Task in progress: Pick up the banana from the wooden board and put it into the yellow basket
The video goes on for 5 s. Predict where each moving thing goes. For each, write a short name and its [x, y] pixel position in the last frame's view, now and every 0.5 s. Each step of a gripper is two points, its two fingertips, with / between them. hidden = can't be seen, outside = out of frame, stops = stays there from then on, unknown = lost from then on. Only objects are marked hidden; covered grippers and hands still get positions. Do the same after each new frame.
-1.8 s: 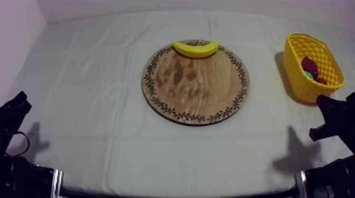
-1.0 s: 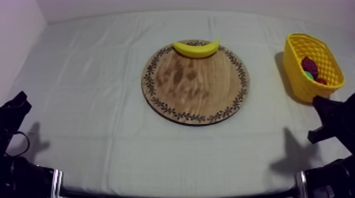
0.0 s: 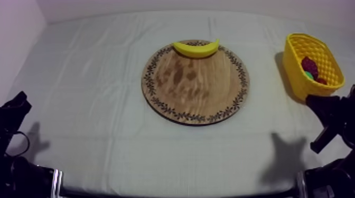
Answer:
robot's right gripper: [309, 99]/[309, 99] [320, 69]/[320, 69] [316, 31]/[316, 30] [262, 3]/[262, 3] outside [216, 8]/outside [213, 13]/outside [208, 31]/[218, 4] [198, 49]/[206, 23] [192, 58]/[199, 33] [192, 58]/[198, 40]

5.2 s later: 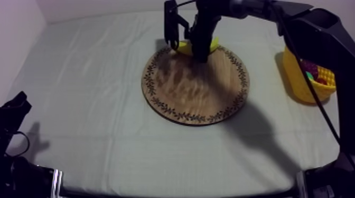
yellow banana: [196, 48] [198, 38] [200, 27] [204, 12] [211, 1] [257, 1] [314, 17] [339, 36] [331, 48] [320, 61] [311, 73]
robot's right gripper: [194, 56]/[198, 42] [195, 56]/[198, 45] [197, 43]/[200, 33] [199, 16]/[204, 3] [201, 3]/outside outside [302, 12]/[312, 7] [329, 32]/[340, 29] [320, 51]/[331, 49] [310, 64]/[321, 62] [301, 63]/[326, 60]

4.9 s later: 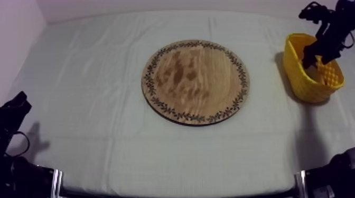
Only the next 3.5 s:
robot's right gripper: [302, 63]/[325, 61] [308, 49]/[334, 48] [334, 34]/[348, 34] [348, 45]/[349, 44] [340, 79]/[340, 79] [330, 99]/[331, 99] stops

